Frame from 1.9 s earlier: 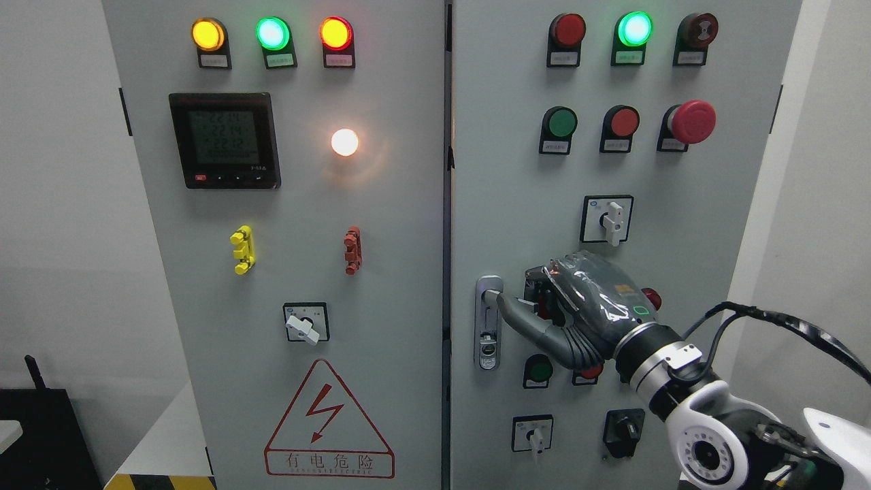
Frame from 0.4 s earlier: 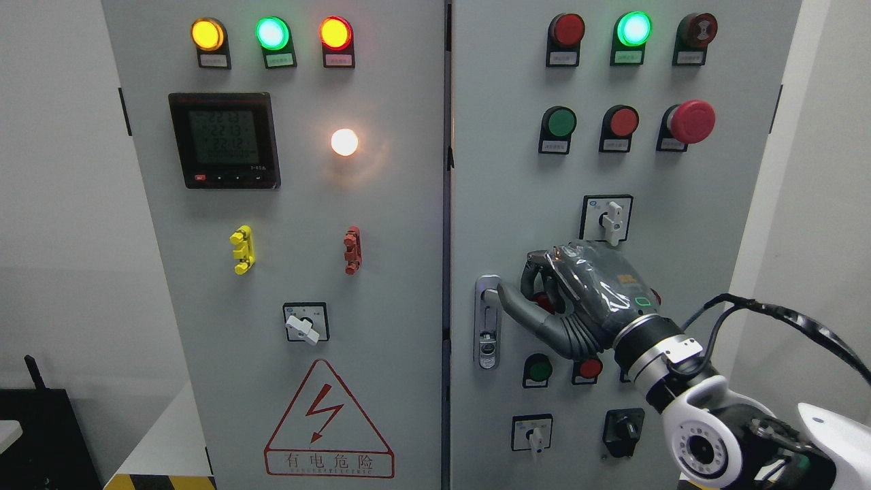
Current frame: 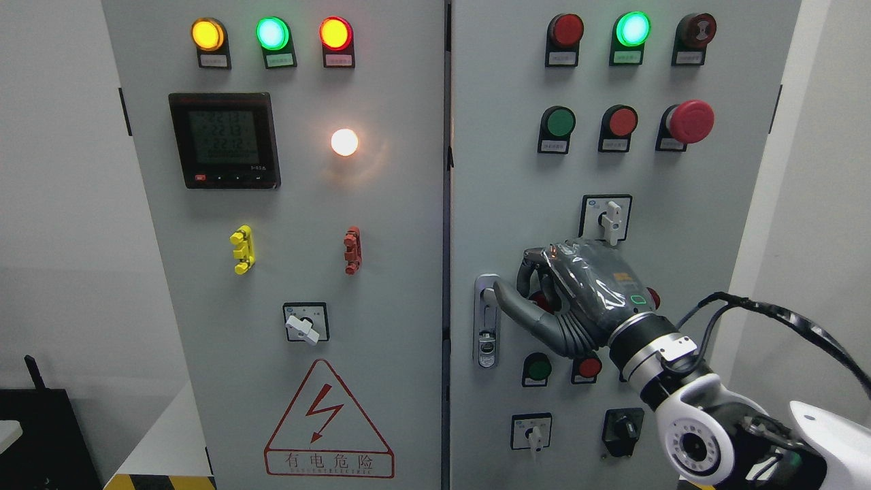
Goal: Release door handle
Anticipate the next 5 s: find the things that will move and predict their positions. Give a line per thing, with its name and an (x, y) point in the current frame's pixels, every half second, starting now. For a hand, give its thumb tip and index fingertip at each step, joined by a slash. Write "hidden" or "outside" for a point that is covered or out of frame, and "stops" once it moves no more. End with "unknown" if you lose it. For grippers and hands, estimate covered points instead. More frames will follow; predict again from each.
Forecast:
grey cabinet door with buttons and lever handle: (602, 233) (600, 233) (600, 233) (601, 233) (602, 233) (603, 234) (605, 234) (608, 234) (613, 234) (621, 234) (631, 234)
dark grey robot hand: (497, 283)/(523, 293) (493, 279)/(517, 287) (490, 274)/(513, 283) (484, 272)/(508, 280) (478, 270)/(502, 278) (473, 266)/(497, 273) (470, 261)/(494, 266) (470, 249)/(494, 252) (476, 244)/(506, 250) (490, 237)/(525, 246) (510, 230)/(548, 242)

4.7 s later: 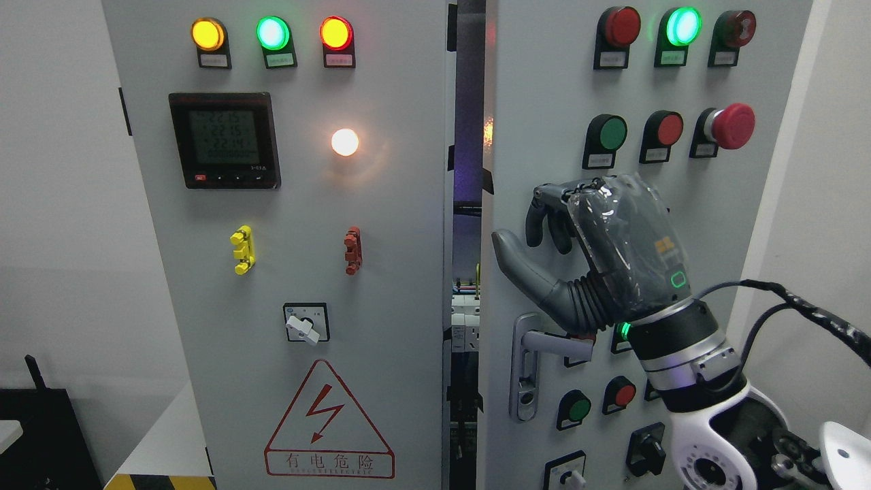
grey cabinet door with buttons and lever handle: (625, 234) (636, 233) (647, 232) (654, 231) stops
dark grey robot hand: (497, 234)/(533, 244) (519, 226)/(559, 240) (542, 228)/(586, 244) (595, 245)/(638, 257) (693, 262)/(727, 265) (791, 279)/(817, 274) (851, 290)/(870, 279) outside outside outside outside

